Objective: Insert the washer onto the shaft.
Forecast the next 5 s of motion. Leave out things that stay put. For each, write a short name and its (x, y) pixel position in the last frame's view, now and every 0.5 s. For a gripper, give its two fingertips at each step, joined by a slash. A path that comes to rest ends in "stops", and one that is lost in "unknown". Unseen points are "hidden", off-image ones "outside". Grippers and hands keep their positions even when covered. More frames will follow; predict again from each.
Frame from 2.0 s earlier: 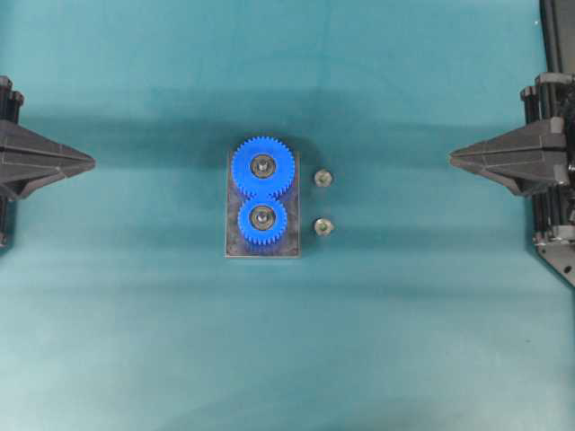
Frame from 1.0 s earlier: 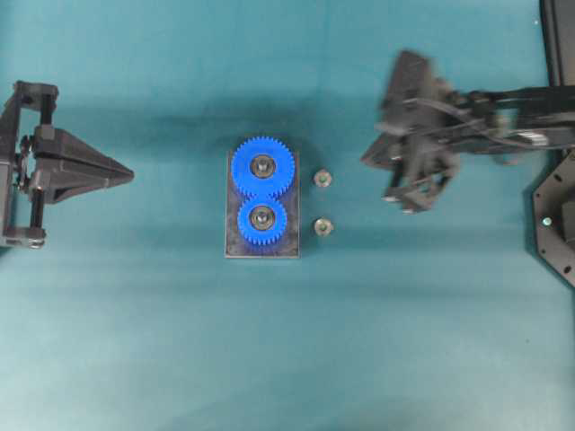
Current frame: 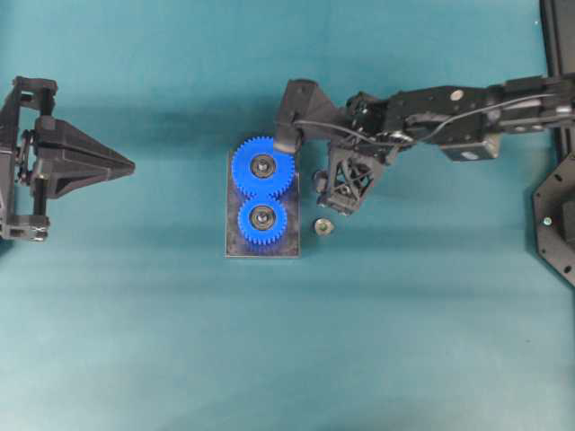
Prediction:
robot's left gripper: (120, 155)/(120, 157) (118, 157)/(117, 159) (106, 157)/(106, 160) (106, 157)/(106, 160) (103, 157)/(102, 159) (103, 157)/(102, 159) (97, 154)/(97, 156) stops
robot's right gripper: (318, 192)/(331, 151) (312, 193)/(325, 153) (318, 196)/(330, 156) (321, 191)/(329, 162) (326, 186)/(330, 171) (300, 164)/(304, 147) (265, 163)/(267, 146) (261, 168)/(264, 151) (261, 171)/(264, 154) (261, 171)/(263, 154) (252, 179)/(258, 136)

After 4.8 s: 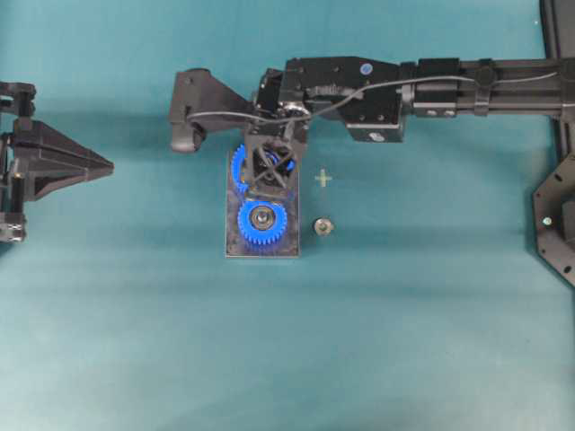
small metal washer: (323, 226) (323, 226) (323, 226) (323, 226) (323, 226) (323, 226) (323, 226) hidden hidden hidden (268, 218)
robot's right gripper: (256, 183)/(262, 140) (271, 165)/(277, 120) (327, 222)/(326, 176) (324, 244)/(325, 202) (323, 248)/(324, 209) (326, 249)/(327, 218) (325, 241)/(327, 223) (314, 225)/(316, 206) (271, 220)/(272, 200) (267, 224)/(267, 205) (265, 225)/(266, 206)

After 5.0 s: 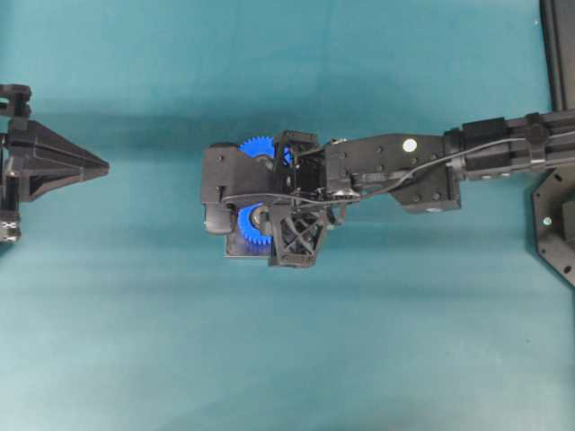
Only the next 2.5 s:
robot's right gripper: (265, 225)/(266, 206) (265, 226)/(266, 206) (261, 231)/(263, 196) (264, 235)/(265, 199) (273, 242)/(274, 214) (286, 235)/(287, 208)

